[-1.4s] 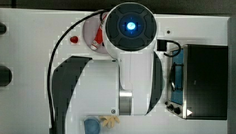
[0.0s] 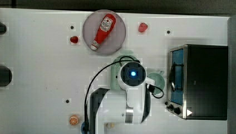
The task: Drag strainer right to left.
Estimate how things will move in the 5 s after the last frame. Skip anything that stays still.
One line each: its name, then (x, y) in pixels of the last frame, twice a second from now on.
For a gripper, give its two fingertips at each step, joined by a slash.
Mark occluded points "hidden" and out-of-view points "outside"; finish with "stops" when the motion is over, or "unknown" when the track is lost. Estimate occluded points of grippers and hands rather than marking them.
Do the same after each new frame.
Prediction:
green oval strainer: (126, 77) (126, 77) (126, 77) (120, 77) (108, 78) (96, 79) (86, 79) (77, 77) (67, 75) (56, 76) (50, 77)
gripper: (131, 94)/(124, 78) (126, 83)/(122, 68) (118, 85)/(115, 70) (114, 86)/(112, 71) (106, 85)/(104, 71) (84, 89)/(84, 74) (72, 91)/(72, 76) (64, 84)/(65, 69) (56, 83)/(57, 68) (46, 84)/(47, 69) (40, 86)/(41, 71)

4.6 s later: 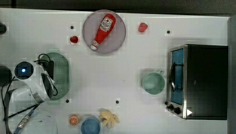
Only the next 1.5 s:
gripper: (45, 84)/(46, 69) (41, 86)/(41, 71) (52, 84)/(49, 69) (77, 62)/(67, 42)

